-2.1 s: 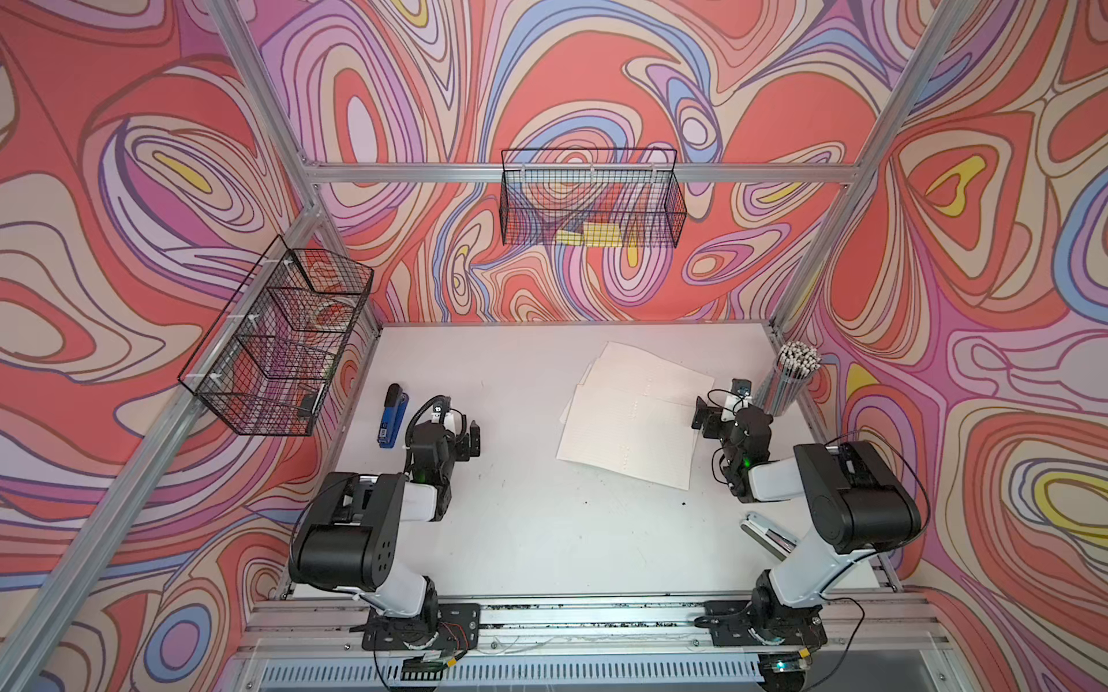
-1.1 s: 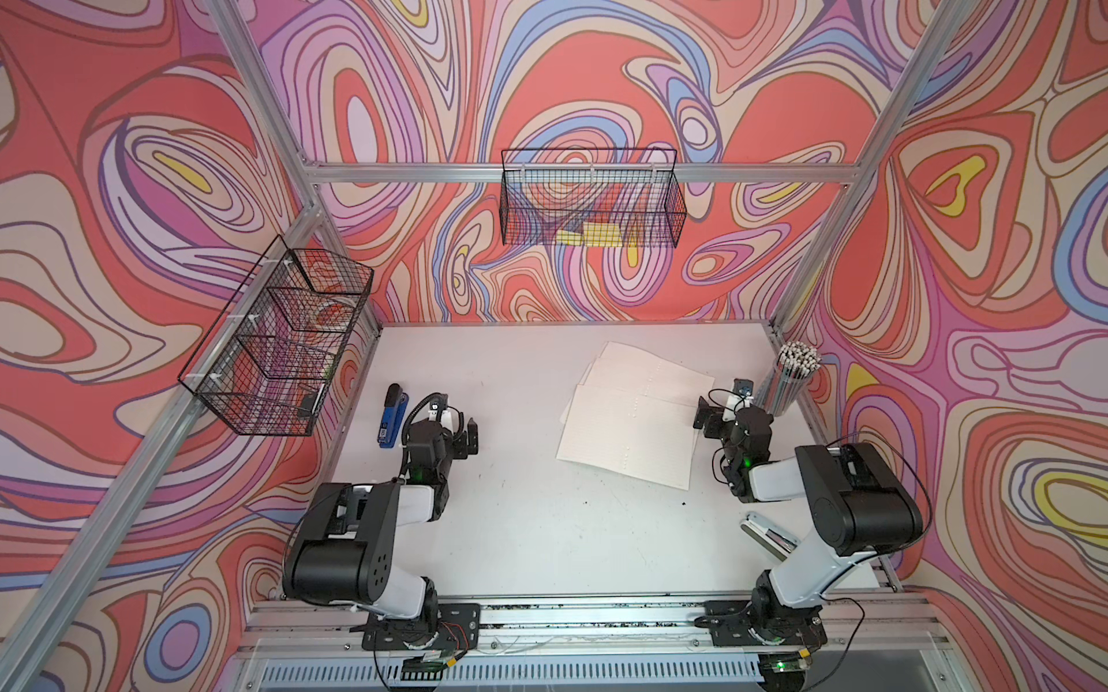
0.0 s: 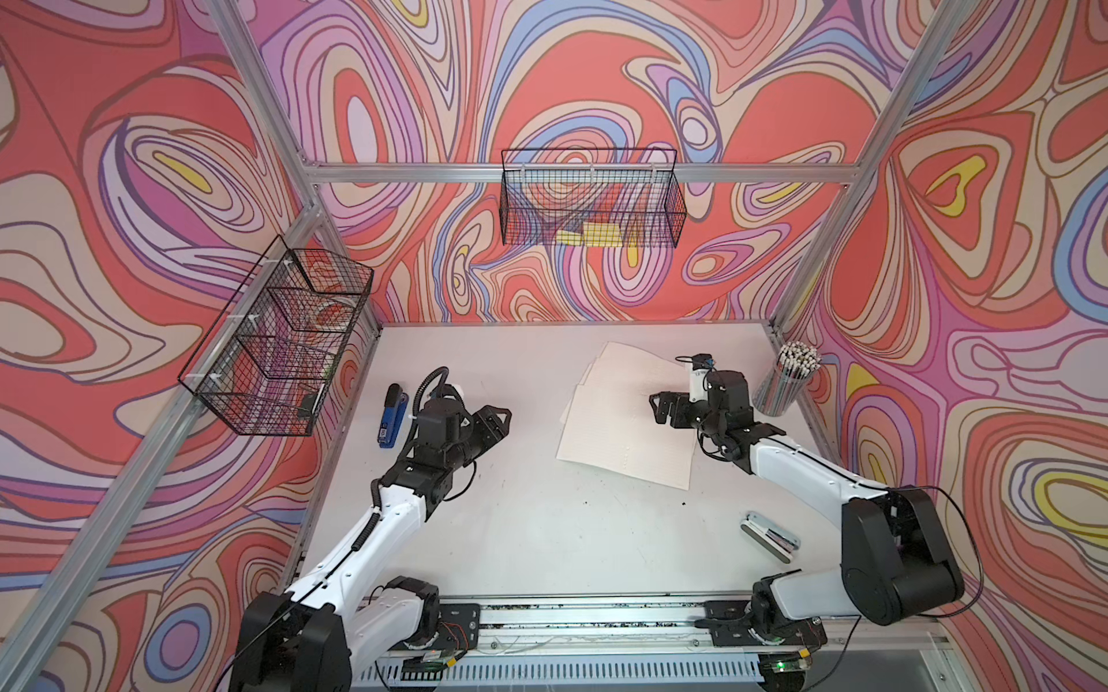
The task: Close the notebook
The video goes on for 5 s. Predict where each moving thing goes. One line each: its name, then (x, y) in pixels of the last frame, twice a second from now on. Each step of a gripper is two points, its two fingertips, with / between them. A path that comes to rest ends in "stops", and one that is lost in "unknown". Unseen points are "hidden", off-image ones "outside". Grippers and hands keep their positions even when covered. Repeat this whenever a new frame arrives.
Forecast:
green notebook: (630, 434) (630, 434) (630, 434) (630, 434) (629, 434) (625, 434) (623, 434) (592, 427) (547, 434) (534, 441) (536, 442)
robot's left gripper: (492, 428)/(509, 414) (525, 467)/(538, 449) (548, 474)/(561, 456) (570, 459)/(581, 441) (581, 468)/(589, 449) (591, 463)/(597, 447) (585, 464)/(586, 463) (559, 451)/(559, 450) (517, 458)/(518, 457) (500, 464)/(501, 464) (500, 465)/(502, 465)
robot's right gripper: (651, 398)/(687, 399) (637, 417)/(669, 422) (635, 426)/(666, 434) (639, 434)/(671, 443) (640, 440)/(671, 450) (637, 436)/(668, 447) (634, 437)/(665, 448) (613, 424)/(643, 429) (567, 424)/(593, 427) (556, 442)/(582, 447) (553, 441)/(577, 445)

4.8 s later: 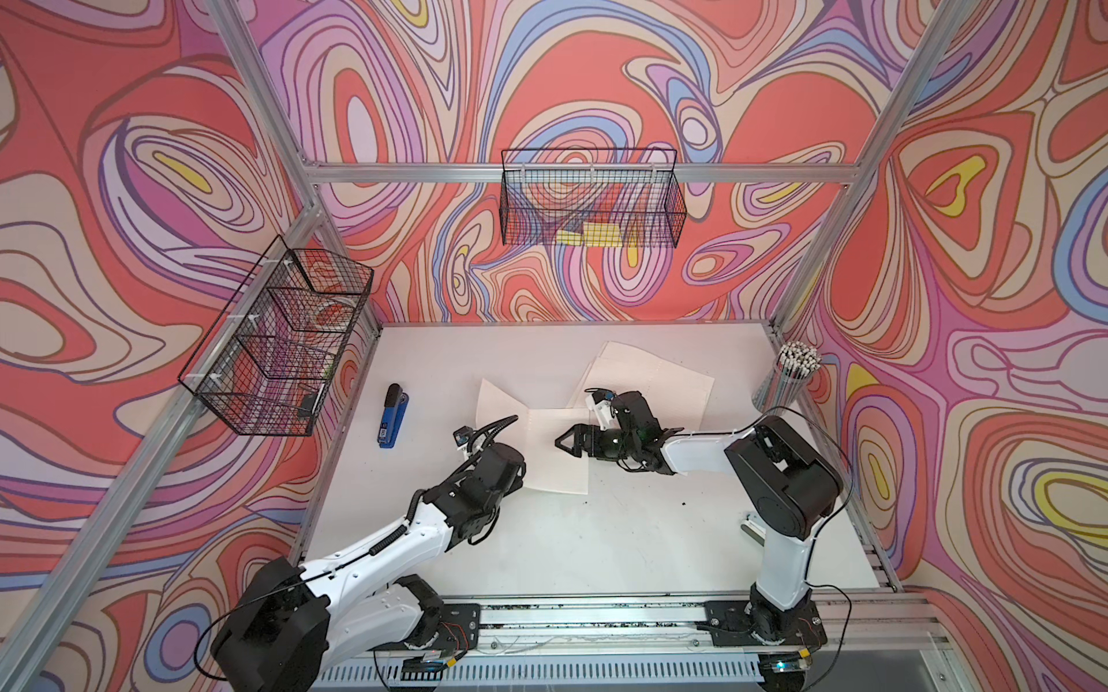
robot's left gripper: (500, 467)/(501, 466) (511, 463)/(517, 461) (527, 466)/(547, 466) (534, 466)/(561, 468) (541, 465)/(567, 466) (510, 458)/(535, 453) (505, 460)/(528, 451) (505, 455)/(526, 445) (516, 449)/(535, 439) (522, 449)/(534, 442) (526, 459)/(534, 454)
robot's right gripper: (556, 443)/(582, 447) (552, 440)/(576, 444) (551, 440)/(575, 444) (560, 423)/(589, 426) (556, 410)/(584, 413) (550, 424)/(575, 431) (554, 438)/(579, 448) stops

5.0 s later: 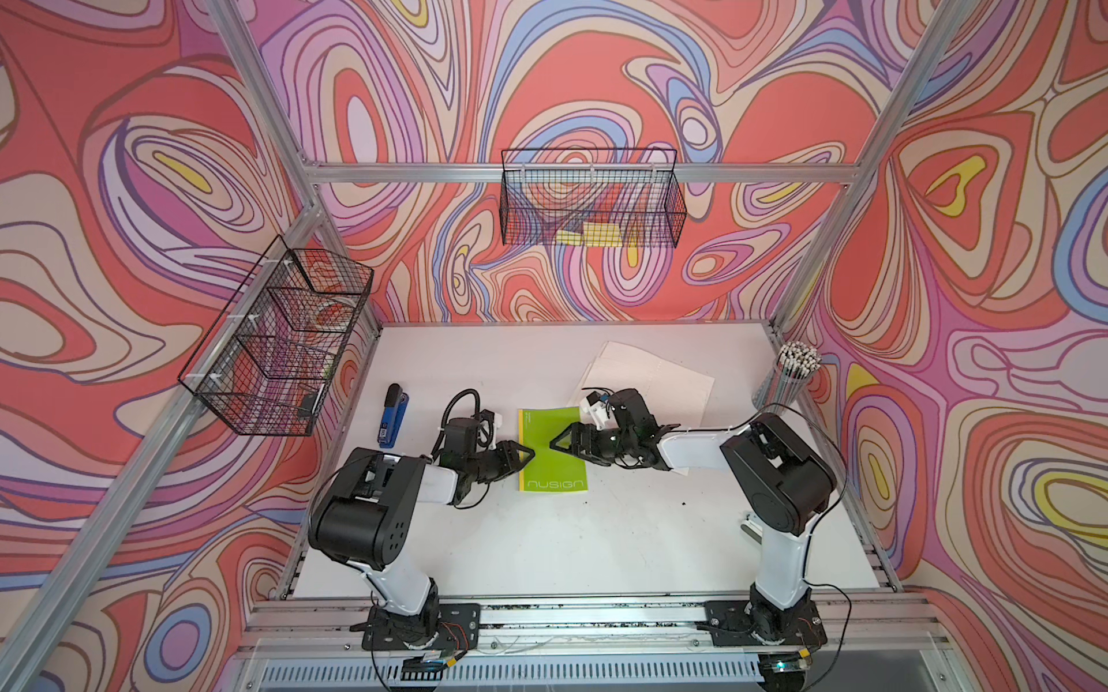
green notebook: (552, 450) (553, 442) (553, 415) (533, 382) (511, 372) (502, 378) (494, 384) stops
robot's left gripper: (526, 459)/(535, 454) (530, 453)/(532, 452) (533, 414)/(534, 413) (507, 386)/(508, 385) (489, 379)/(490, 378) (481, 386)/(482, 385) (473, 398)/(474, 397) (461, 405)/(470, 397) (459, 406)/(470, 397) (502, 392)/(517, 385) (521, 433)/(539, 428)
robot's right gripper: (551, 446)/(574, 455) (550, 444)/(573, 453) (544, 418)/(567, 423) (558, 404)/(580, 410) (559, 405)/(581, 412) (559, 405)/(581, 411) (559, 406)/(581, 413) (559, 407)/(581, 414) (560, 408)/(582, 415) (563, 403)/(587, 409) (586, 406)/(615, 411)

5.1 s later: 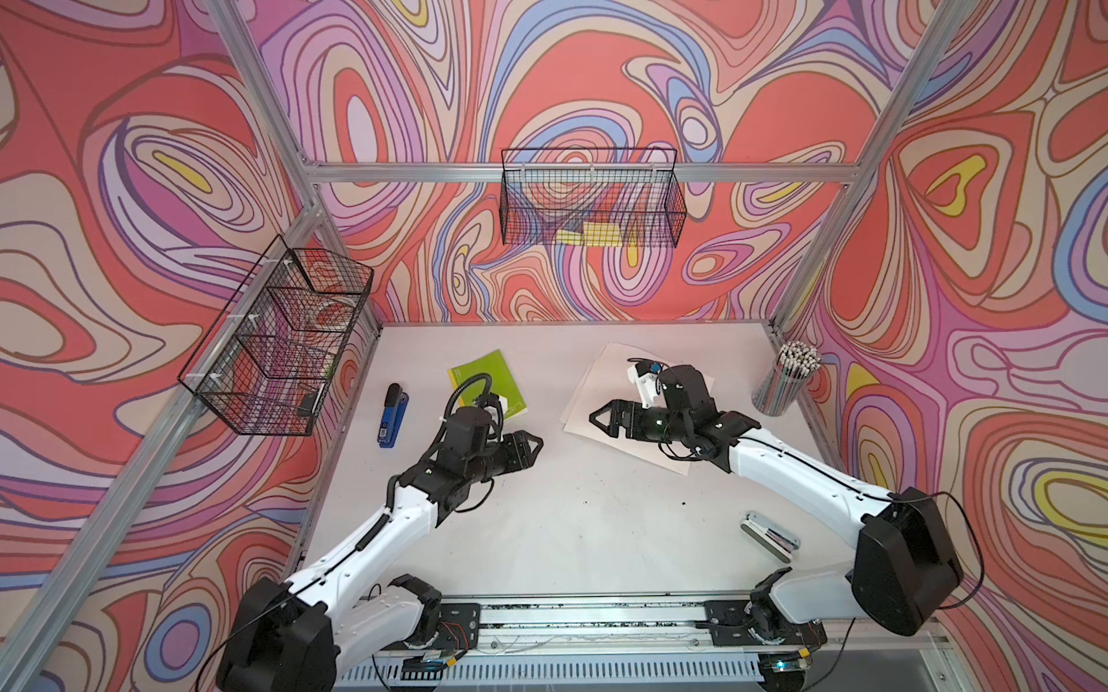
robot's left gripper: (524, 447)/(541, 443) (531, 492)/(548, 487) (563, 467)/(577, 461) (590, 462)/(599, 455) (591, 456)/(597, 449) (597, 446)/(602, 438) (600, 441)/(604, 435) (598, 442)/(602, 435) (601, 443)/(605, 436) (604, 438)/(604, 438) (594, 446)/(594, 446)
robot's right gripper: (591, 417)/(621, 422) (629, 444)/(661, 450) (650, 434)/(681, 447) stops

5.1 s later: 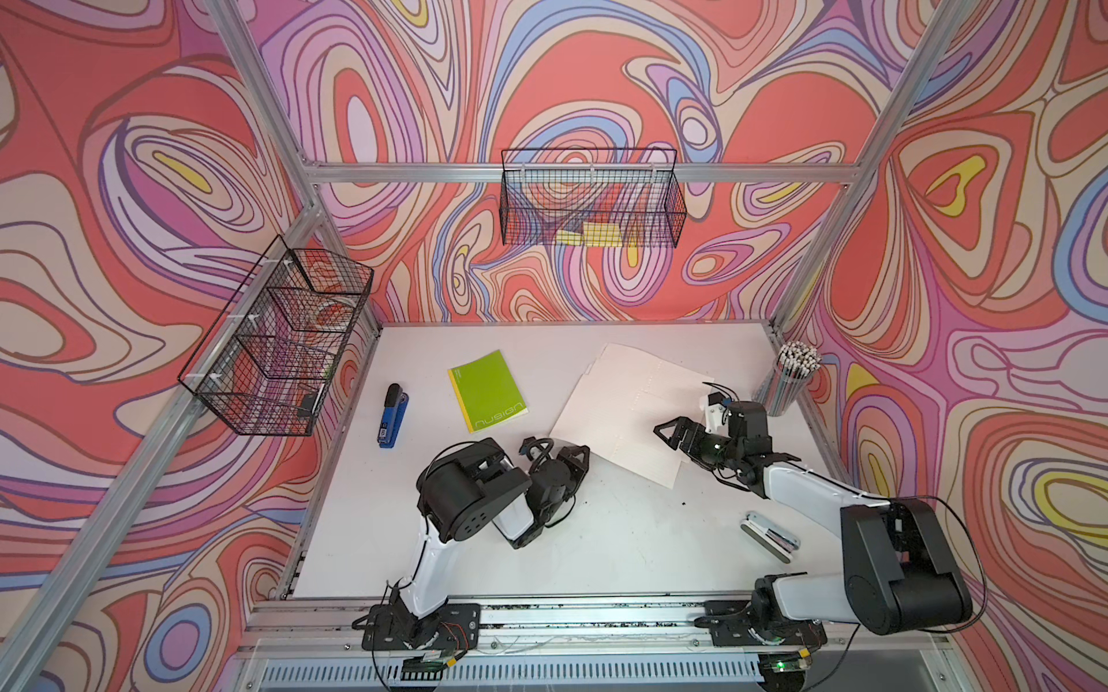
orange notebook: (625, 429) (596, 443) (577, 453) (571, 460) (570, 471) (575, 479) (582, 480) (590, 481) (592, 482) (593, 487) (598, 492)
robot's left gripper: (586, 451)/(587, 451) (559, 467)/(559, 466) (537, 486)/(537, 485) (542, 484)/(542, 484) (543, 504)/(544, 503) (558, 508)/(559, 508) (558, 511)/(559, 511) (577, 521)/(578, 521) (579, 530)/(580, 530) (582, 535)/(582, 536) (593, 541)/(594, 541)
robot's right gripper: (656, 429)/(680, 445) (650, 427)/(673, 443) (618, 439)/(642, 452) (597, 452)/(622, 464) (598, 465)/(623, 477) (596, 468)/(621, 479) (593, 466)/(617, 476) (593, 466)/(616, 475) (598, 466)/(623, 476) (605, 439)/(634, 444) (600, 446)/(628, 452)

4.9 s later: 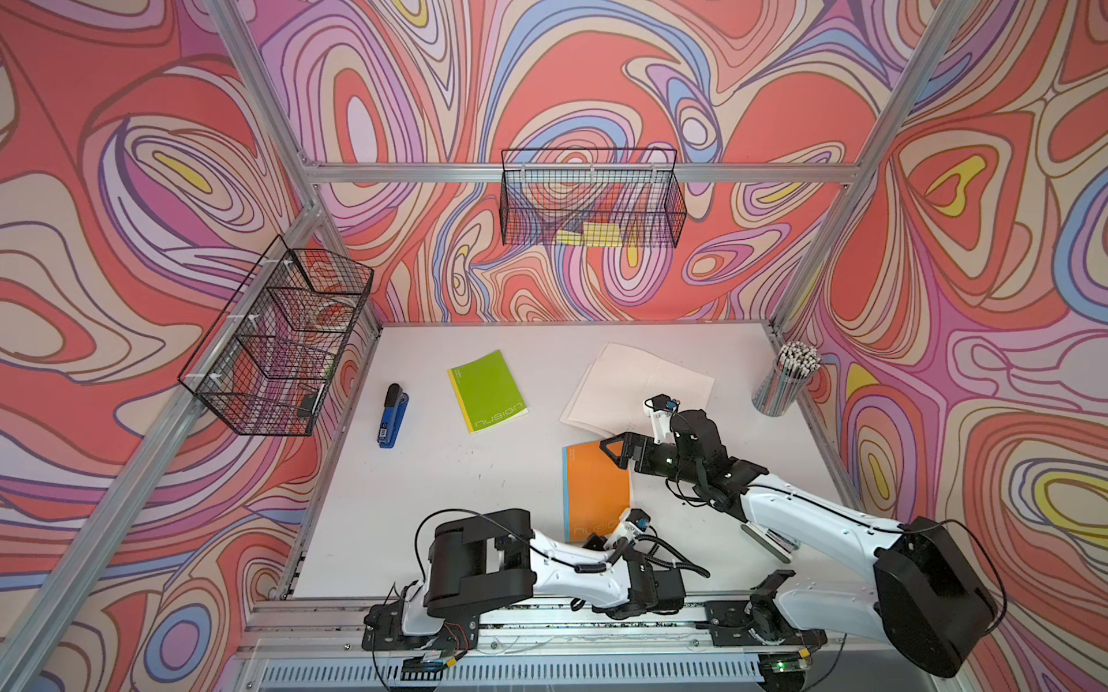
robot's left gripper: (592, 540)/(592, 541) (595, 542)/(596, 542) (595, 540)/(598, 542) (599, 536)/(608, 543) (554, 519)/(574, 530) (533, 498)/(555, 502) (547, 509)/(566, 506) (555, 502)/(573, 496) (556, 504)/(575, 497) (567, 497)/(582, 488) (569, 498)/(577, 495)
robot's right gripper: (601, 444)/(629, 450) (596, 456)/(623, 464) (594, 465)/(621, 474) (593, 465)/(620, 473) (593, 466)/(621, 474) (600, 466)/(629, 473) (602, 466)/(629, 474) (604, 484)/(632, 494) stops

